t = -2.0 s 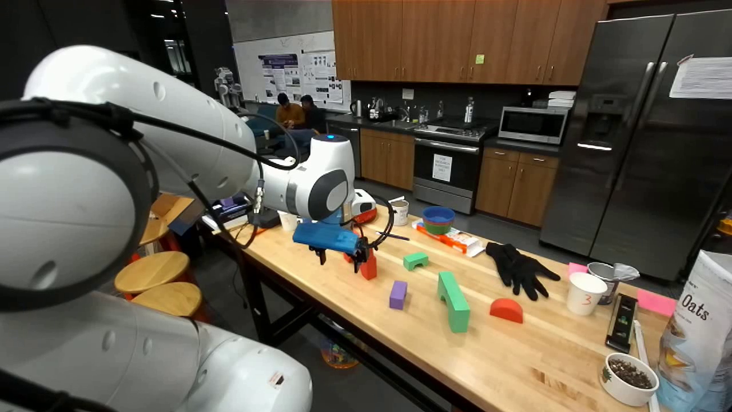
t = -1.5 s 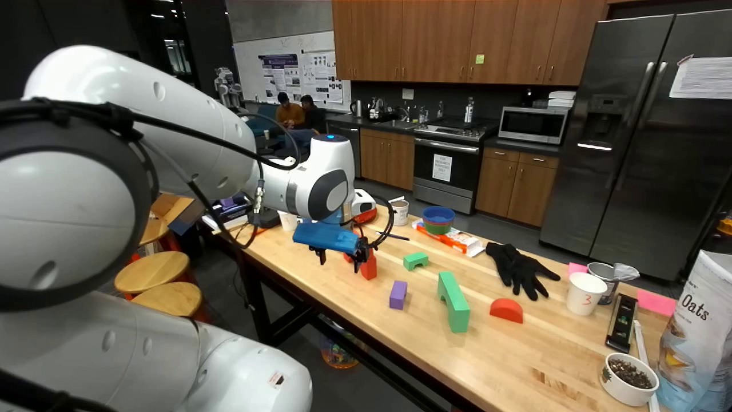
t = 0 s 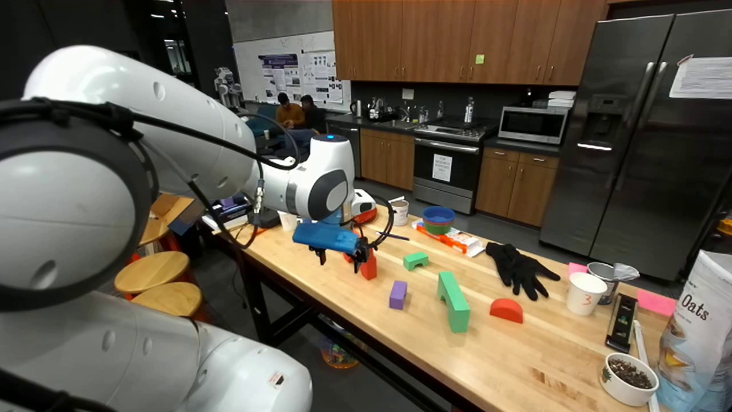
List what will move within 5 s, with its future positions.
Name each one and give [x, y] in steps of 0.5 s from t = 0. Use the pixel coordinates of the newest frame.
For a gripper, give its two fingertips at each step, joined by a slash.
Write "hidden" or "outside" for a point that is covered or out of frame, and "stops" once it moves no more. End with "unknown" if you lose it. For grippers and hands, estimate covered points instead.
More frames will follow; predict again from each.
gripper: [357, 271]/[326, 264] [358, 280]/[329, 273] [365, 283]/[336, 275] [370, 296]/[346, 282] [382, 299]/[354, 285] [385, 316]/[350, 308] [404, 314]/[367, 312] [412, 299]/[378, 300] [414, 301]/[382, 301] [416, 296]/[385, 295] [408, 300]/[379, 295]

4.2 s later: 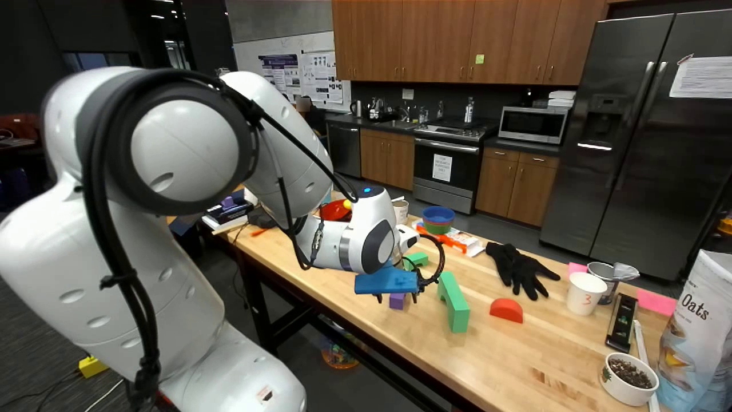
purple block: [398, 294] [398, 294] [398, 294] [398, 294] [401, 296] [406, 290] [405, 278] [406, 280] [411, 289] [423, 292] [433, 299]
gripper: [415, 300]/[383, 301] [414, 296]/[384, 294] [405, 303]/[379, 298] [403, 305]/[390, 302] [408, 306]/[395, 303] [416, 300]/[402, 300] [415, 283]/[401, 285] [416, 287]/[402, 287] [422, 296]/[407, 296] [436, 299]/[419, 298] [447, 304]/[429, 305]

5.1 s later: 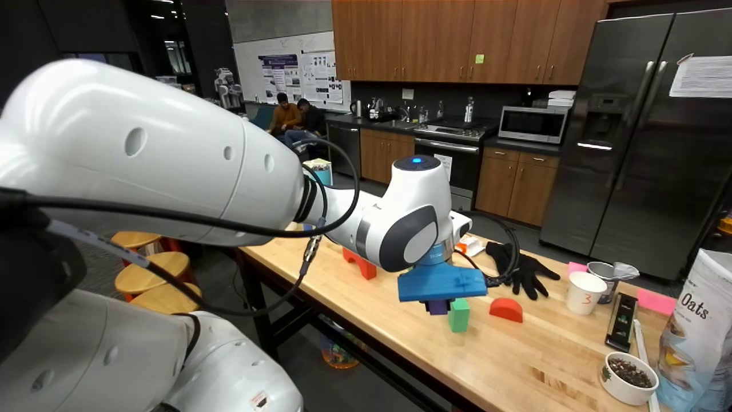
purple block: [436, 301] [436, 316] [432, 317] [439, 316] [446, 315] [455, 319] hidden hidden hidden [472, 296] [472, 294]
gripper: [448, 307]/[430, 308] [447, 322]/[429, 325] [443, 322]/[426, 326] [447, 321]/[430, 324] [458, 321]/[440, 324] [468, 328]/[449, 329] [468, 324]/[449, 325] [461, 325]/[443, 325] [460, 325]/[442, 326] [485, 312]/[466, 313] [484, 300]/[467, 302]

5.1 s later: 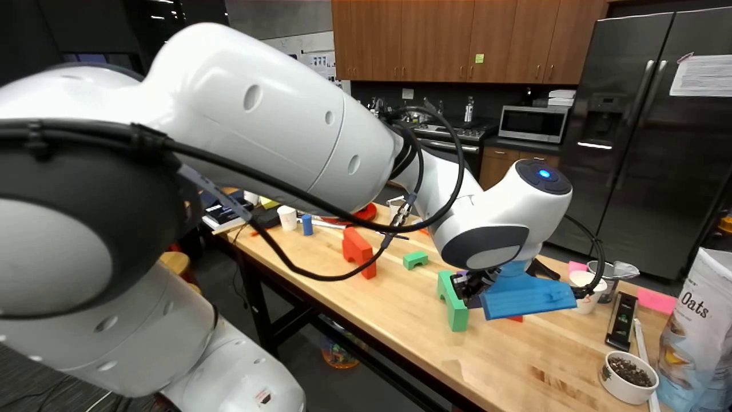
purple block: [472, 293] [472, 293] [477, 276] [469, 267] [466, 266] [463, 270] [460, 276] [457, 281] [458, 283] stops
gripper: [484, 301]/[467, 303] [483, 305]/[467, 307] [485, 287]/[469, 287] [477, 274]/[461, 274] [472, 275]/[456, 274] [470, 280]/[454, 277] [466, 286]/[450, 282] [466, 290]/[450, 287] [466, 292]/[450, 289] stops

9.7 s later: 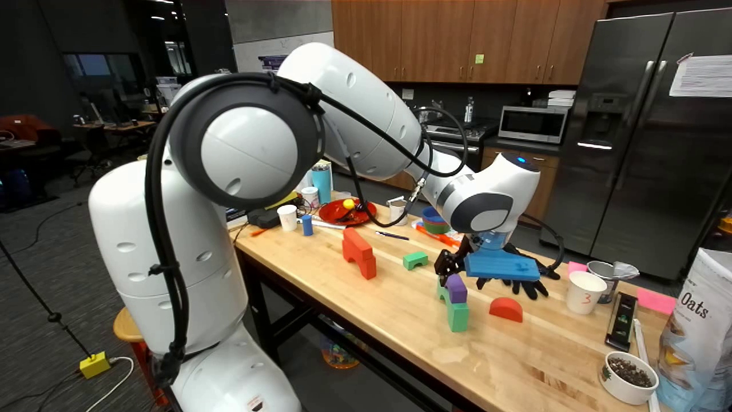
gripper: [476, 287]/[443, 285] [483, 278]/[449, 278] [491, 265]/[455, 268] [487, 271]/[452, 273] [488, 273]/[452, 277] [483, 258]/[448, 267] [466, 252]/[435, 265] [469, 257]/[447, 280] [464, 246]/[453, 276] [453, 242]/[448, 275] [448, 238]/[449, 271]

